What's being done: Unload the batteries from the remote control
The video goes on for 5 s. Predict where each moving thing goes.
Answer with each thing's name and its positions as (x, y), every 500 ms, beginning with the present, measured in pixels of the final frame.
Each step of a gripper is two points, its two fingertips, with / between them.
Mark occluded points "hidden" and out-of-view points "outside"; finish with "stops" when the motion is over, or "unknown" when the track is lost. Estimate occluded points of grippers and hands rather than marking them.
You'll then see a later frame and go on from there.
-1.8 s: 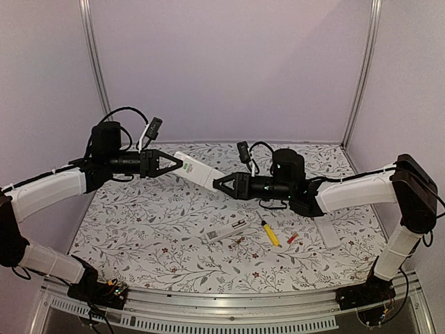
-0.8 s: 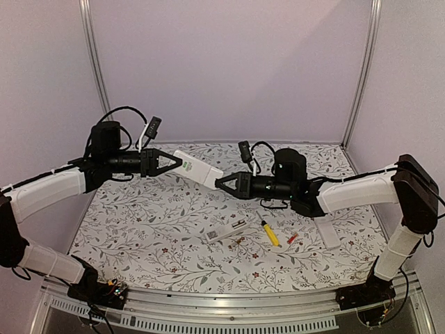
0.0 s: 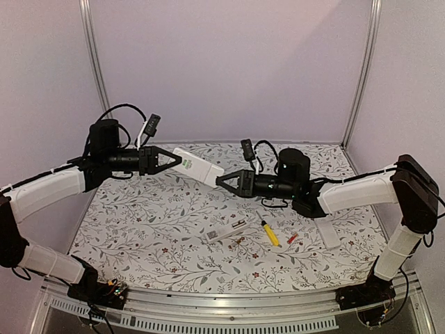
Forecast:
white remote control with green label: (197, 167) (198, 168) (198, 169) (198, 168) (192, 165) (181, 155) (177, 154) (178, 155) (179, 157) (179, 157) (183, 164)
small white battery cover: (214, 176) (215, 177) (216, 178) (216, 178) (219, 179) (232, 177) (240, 183) (237, 192) (240, 201) (242, 208) (243, 210)
black battery: hidden hidden hidden hidden (207, 173) (197, 161) (193, 160) (193, 161) (194, 163) (194, 163) (198, 171)
black battery: hidden hidden hidden hidden (211, 174) (201, 163) (196, 161) (197, 162) (197, 164) (197, 165) (201, 172)
robot's left gripper: (181, 160)/(181, 160) (181, 159)/(182, 160) (183, 162)/(183, 162) (182, 161)/(182, 161) (177, 157)/(177, 157) (166, 149)/(166, 149) (163, 149)/(163, 149) (163, 150)/(164, 149) (164, 151)/(165, 151) (164, 152)/(165, 152) (169, 158)/(170, 157)
robot's right gripper: (217, 180)/(219, 180) (218, 179)/(219, 179) (217, 178)/(218, 179) (217, 177)/(218, 178) (221, 179)/(222, 179) (234, 177)/(235, 177) (241, 183)/(242, 183) (234, 191)/(236, 191) (237, 196)/(240, 196) (238, 200)/(247, 200) (249, 191)/(261, 191)

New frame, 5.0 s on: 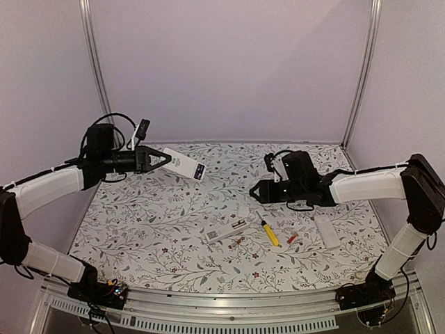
white remote control with green label: (183, 164) (188, 227) (189, 242) (195, 242) (198, 243) stops
yellow-handled screwdriver: (268, 230) (268, 230) (268, 230) (268, 230) (269, 230) (270, 229) (263, 212) (248, 210) (241, 214) (236, 205) (231, 191)
black battery: (198, 171) (202, 238) (202, 254) (207, 253) stops
black battery: (201, 173) (204, 241) (204, 257) (210, 255) stops
robot's left gripper: (170, 160)/(171, 159) (177, 218)/(179, 217) (181, 233)/(183, 232) (186, 232)/(188, 231) (182, 235)/(189, 233) (170, 227)/(187, 225) (177, 192)/(194, 194) (207, 179)/(218, 184) (220, 194)/(224, 197) (222, 195)/(222, 195) (213, 188)/(213, 188)
robot's right gripper: (251, 192)/(264, 191) (266, 219)/(281, 216) (261, 228)/(276, 224) (265, 232)/(277, 228) (265, 232)/(275, 229) (269, 229)/(272, 228) (263, 215)/(267, 214) (246, 210)/(247, 209) (239, 217)/(240, 215) (239, 215)/(239, 214) (241, 207)/(244, 200)

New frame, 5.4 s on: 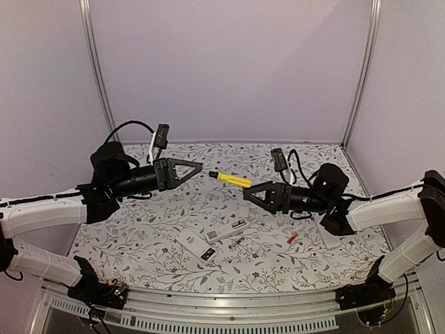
yellow-handled screwdriver: (226, 178) (229, 181) (231, 184) (235, 188) (244, 193) (249, 210) (245, 234) (242, 243) (239, 245) (237, 246) (235, 248)
robot's left gripper: (201, 166)/(201, 166) (205, 169)/(205, 169) (207, 172)/(207, 172) (205, 173)/(206, 171) (182, 197)/(195, 189) (166, 232)/(180, 224) (167, 240)/(180, 234) (170, 239)/(183, 235) stops
robot's right gripper: (245, 193)/(244, 191) (239, 184)/(238, 183) (236, 185)/(236, 185) (236, 186)/(236, 186) (249, 185)/(250, 185) (252, 207)/(254, 206) (247, 236)/(249, 234) (242, 243)/(245, 241) (239, 245)/(242, 243) (236, 246)/(239, 244) (234, 248)/(237, 245)

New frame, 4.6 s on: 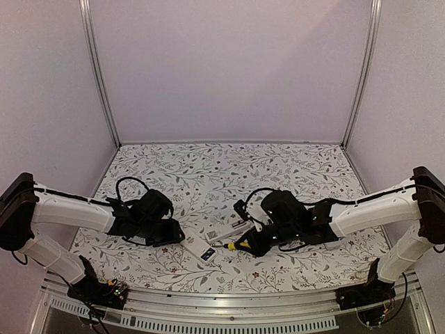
yellow-handled screwdriver: (237, 246) (235, 248) (235, 248) (234, 248) (227, 249) (226, 250) (232, 251) (231, 253) (229, 254) (224, 256) (222, 253)
black battery: (207, 253) (207, 253) (207, 253) (207, 253) (202, 256) (199, 258) (199, 258) (199, 258) (197, 259) stops
black battery: (209, 255) (209, 255) (209, 255) (209, 255) (203, 259) (200, 262) (200, 262) (200, 262) (197, 262) stops
robot's left gripper: (172, 239)/(184, 237) (172, 240)/(184, 238) (173, 241)/(187, 239) (180, 245)/(191, 243) (185, 244)/(195, 242) stops
robot's right gripper: (236, 246)/(239, 244) (234, 248)/(237, 245) (234, 247)/(237, 245) (233, 248)/(236, 246) (229, 250)/(232, 249) (225, 250)/(228, 249) (232, 250)/(235, 249) (231, 253)/(234, 252) (229, 253)/(232, 252) (224, 254)/(227, 253) (223, 254)/(225, 253)

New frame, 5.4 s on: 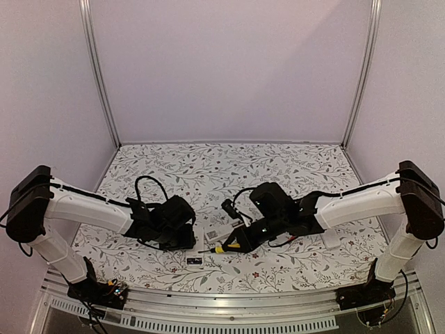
yellow-handled screwdriver: (223, 249) (223, 251) (222, 251) (217, 253) (213, 255) (215, 256) (224, 244) (229, 242) stops
black battery: (195, 260) (195, 260) (195, 260) (192, 266) (186, 278) (173, 296) (169, 303) stops
black battery: (195, 263) (195, 263) (195, 263) (195, 263) (195, 263) (195, 263) (195, 263) (195, 263) (195, 263) (189, 261) (187, 259)
robot's left gripper: (186, 244)/(195, 243) (186, 244)/(195, 243) (186, 244)/(195, 243) (186, 245)/(195, 244) (186, 245)/(195, 244) (186, 245)/(195, 244) (180, 242)/(197, 240) (177, 245)/(194, 240) (180, 241)/(197, 237) (193, 236)/(209, 235) (203, 230)/(218, 231)
robot's right gripper: (224, 248)/(227, 247) (223, 250)/(226, 249) (223, 250)/(225, 248) (218, 253)/(220, 252) (216, 252)/(217, 251) (218, 254)/(219, 254) (227, 238)/(229, 237) (230, 240)/(233, 239) stops

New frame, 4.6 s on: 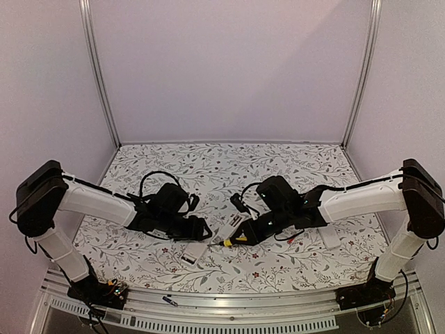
yellow-handled screwdriver: (232, 242) (230, 243) (223, 244) (217, 247) (214, 251) (210, 252) (209, 253) (219, 229) (249, 205) (277, 187) (271, 192)
black battery: (188, 261) (187, 258) (186, 257) (186, 257) (186, 257) (208, 280) (214, 290) stops
robot's left gripper: (196, 235)/(211, 234) (202, 227)/(217, 228) (180, 235)/(196, 235) (175, 246)/(187, 242) (175, 252)/(185, 249) (177, 255)/(183, 253) (176, 254)/(183, 252) (170, 228)/(187, 223) (153, 180)/(172, 176) (118, 159)/(138, 154) (119, 162)/(139, 157)
robot's right gripper: (232, 240)/(235, 239) (232, 242)/(235, 240) (224, 241)/(226, 240) (218, 248)/(221, 246) (214, 250)/(217, 249) (211, 252)/(213, 251) (210, 251)/(212, 251) (215, 233)/(217, 232) (266, 193)/(269, 193) (276, 185)/(279, 185) (272, 186)/(277, 186)

